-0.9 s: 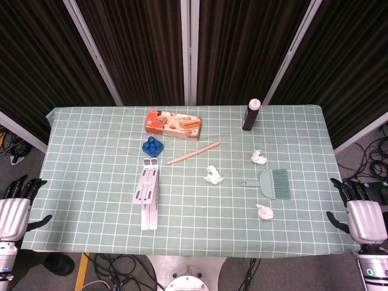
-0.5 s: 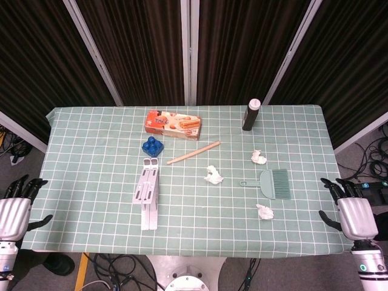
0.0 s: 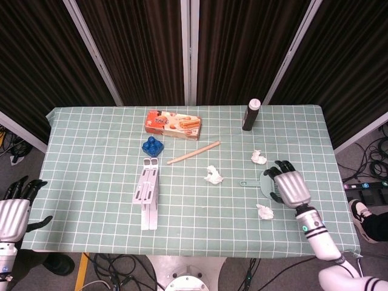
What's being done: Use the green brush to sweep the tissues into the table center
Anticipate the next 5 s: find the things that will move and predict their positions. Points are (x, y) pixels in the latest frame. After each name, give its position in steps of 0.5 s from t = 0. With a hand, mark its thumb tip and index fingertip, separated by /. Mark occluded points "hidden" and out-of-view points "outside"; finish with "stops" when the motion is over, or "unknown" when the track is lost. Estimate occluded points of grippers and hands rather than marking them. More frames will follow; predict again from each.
green brush: (270, 184) (270, 184) (270, 184) (274, 181) (276, 167) (261, 156) (228, 168) (232, 172) (263, 197) (269, 208) (234, 191)
crumpled white tissue: (258, 158) (258, 158) (258, 158) (258, 158) (258, 158) hidden (214, 178) (213, 180) stops
crumpled white tissue: (213, 175) (213, 175) (213, 175) (213, 175) (213, 175) (213, 175) (206, 178) (200, 179) stops
right robot hand: (271, 193)/(264, 174) (258, 192)/(251, 175) (252, 189)/(246, 176) (254, 184)/(249, 174) (257, 171)/(253, 160) (244, 156)/(241, 147) (217, 169)/(212, 161) (226, 175)/(221, 166) (257, 196)/(254, 187) (261, 206)/(259, 197) (225, 192)/(223, 183)

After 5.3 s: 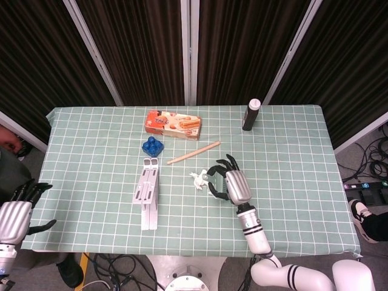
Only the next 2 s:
green brush: (218, 182) (228, 175) (268, 172) (278, 175) (276, 175)
right robot hand: (210, 183)/(207, 175) (217, 175)/(215, 165) (255, 175)/(250, 166) (274, 181)/(268, 166) (287, 182)/(280, 158)

